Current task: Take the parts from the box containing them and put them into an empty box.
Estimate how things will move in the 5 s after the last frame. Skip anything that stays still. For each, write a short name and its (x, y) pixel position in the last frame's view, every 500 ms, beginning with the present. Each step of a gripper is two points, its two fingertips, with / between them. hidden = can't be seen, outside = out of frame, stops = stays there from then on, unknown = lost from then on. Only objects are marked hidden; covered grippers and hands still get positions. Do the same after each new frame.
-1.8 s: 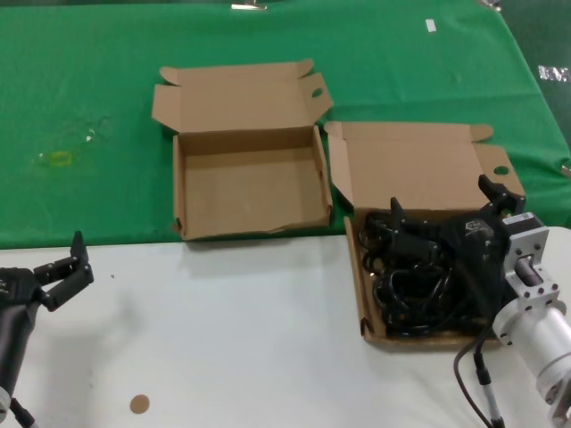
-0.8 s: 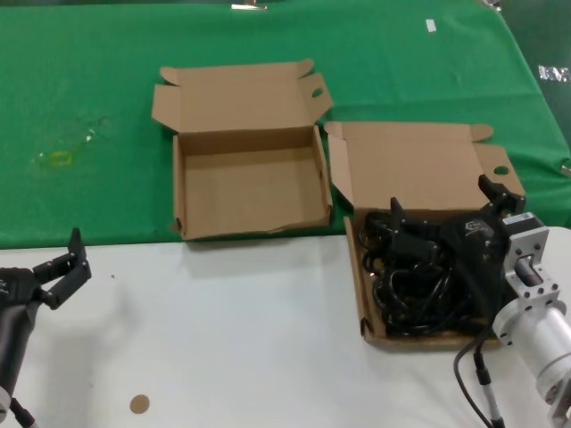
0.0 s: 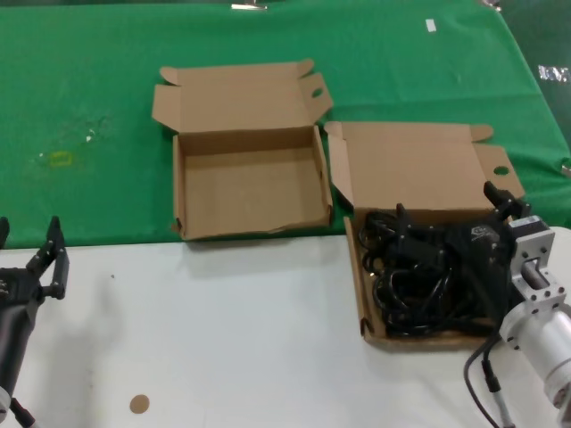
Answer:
bundled black power cord: (428, 280) (428, 280) (428, 280) (428, 280) (428, 280) (428, 280) (428, 280) (427, 276) (429, 267) (423, 254) (406, 210)
robot's left gripper: (7, 227)/(59, 223) (23, 223)/(45, 221) (31, 221)/(38, 221) stops
robot's right gripper: (403, 210)/(487, 189) (418, 204)/(498, 167) (438, 220)/(497, 150) (465, 284)/(478, 192) (479, 296)/(469, 206) (471, 300)/(453, 216) (456, 291)/(441, 220) (449, 278)/(441, 242) (452, 272)/(448, 256) (448, 245)/(446, 238) (424, 203)/(423, 196)

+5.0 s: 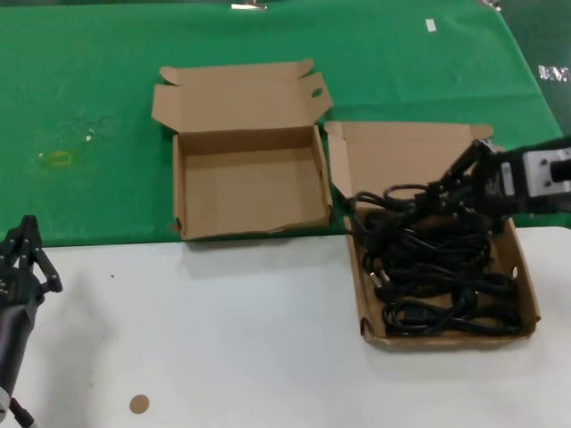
bundled black power cord: (406, 210) (340, 192) (274, 173) (232, 160) (238, 178) (244, 191) stops
robot's left gripper: (31, 221)/(38, 221) (31, 221)/(38, 221) (31, 221)/(38, 221) (31, 221)/(38, 221) (31, 221)/(38, 221) (31, 221)/(38, 221) (31, 221)/(38, 221) (30, 222)/(39, 221) (21, 223)/(47, 221) (0, 229)/(65, 225) outside/(76, 229)
robot's right gripper: (424, 203)/(423, 196) (340, 168)/(339, 160) (268, 156)/(267, 148) (244, 152)/(243, 145) (248, 151)/(247, 143) (252, 156)/(250, 133) (261, 161)/(258, 108) (262, 173)/(261, 97) (249, 185)/(268, 99) (256, 185)/(300, 108) (289, 184)/(353, 124)

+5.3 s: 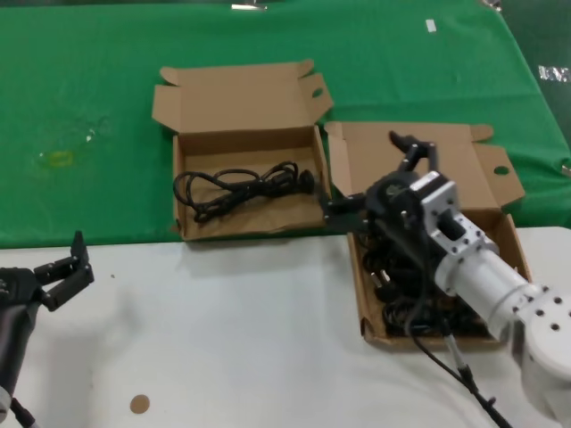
robot's right gripper: (320, 187)/(393, 138) (385, 198)/(468, 171) (400, 201)/(484, 179) stops

